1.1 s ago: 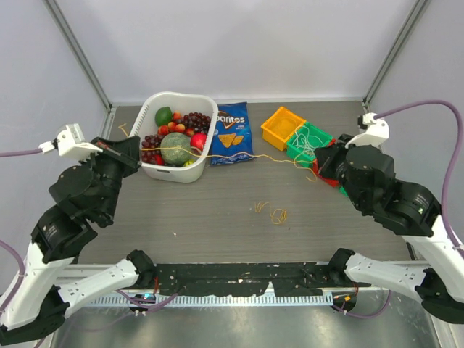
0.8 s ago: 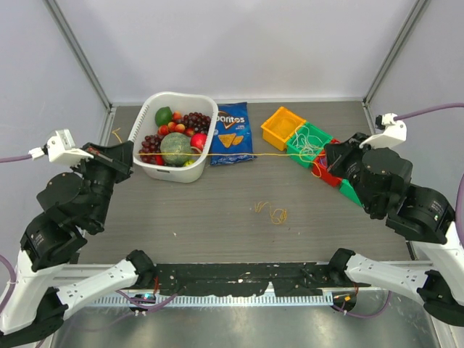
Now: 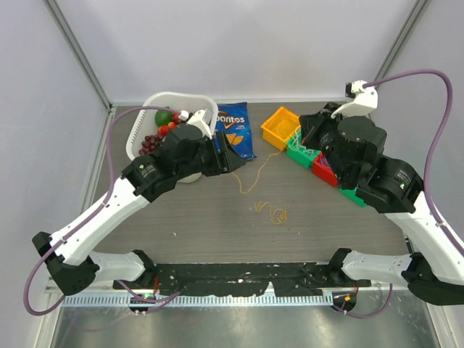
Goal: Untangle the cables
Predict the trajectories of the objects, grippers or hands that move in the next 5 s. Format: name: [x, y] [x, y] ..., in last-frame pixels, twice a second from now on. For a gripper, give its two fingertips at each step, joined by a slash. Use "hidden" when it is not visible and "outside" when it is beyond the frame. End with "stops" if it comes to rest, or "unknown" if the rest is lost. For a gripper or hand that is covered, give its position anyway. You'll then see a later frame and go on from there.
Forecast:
long yellow cable: [265, 164] [292, 128] [309, 105] [303, 99] [293, 105] [284, 112] [282, 116] [280, 121] [280, 123] stops
robot's left gripper: [229, 163]/[243, 160] [197, 170]/[221, 166] [190, 169]/[216, 170] [186, 150]/[215, 160] [187, 147]/[216, 160] [186, 147]/[215, 160] [185, 146]/[213, 159] [184, 146]/[213, 158] [180, 147]/[209, 160] [179, 148]/[208, 161] [179, 158]/[207, 169]
robot's right gripper: [304, 117]/[304, 117] [332, 71]/[332, 71] [333, 55]/[333, 55] [329, 26]/[329, 26] [321, 36]/[321, 36] [312, 77]/[312, 77] [325, 87]/[325, 87] [314, 93]/[314, 93] [295, 108]/[295, 108] [283, 126]/[289, 128] [286, 140]/[306, 144]

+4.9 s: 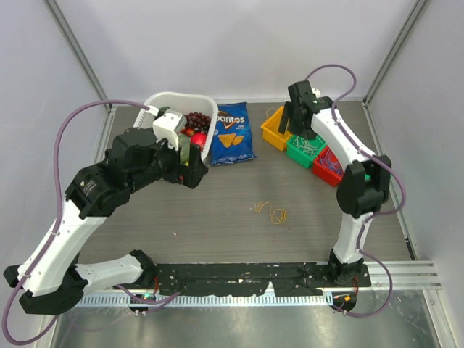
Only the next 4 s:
curled yellow cable: [272, 213] [272, 213] [272, 213] [271, 188] [276, 138] [285, 121] [283, 127] stops
robot's left gripper: [179, 157]/[207, 168] [185, 176]/[210, 181] [194, 191]/[215, 191] [205, 187]/[228, 187] [202, 171]/[228, 176] [184, 162]/[211, 173] [183, 161]/[210, 174] [184, 163]/[211, 174] [192, 185]/[213, 186]
robot's right gripper: [284, 134]/[304, 139] [269, 199]/[288, 200] [271, 213]/[286, 214] [278, 202]/[278, 202] [301, 114]/[301, 114] [300, 115]/[300, 115] [284, 129]/[284, 129] [284, 119]/[296, 122] [281, 155]/[298, 157]

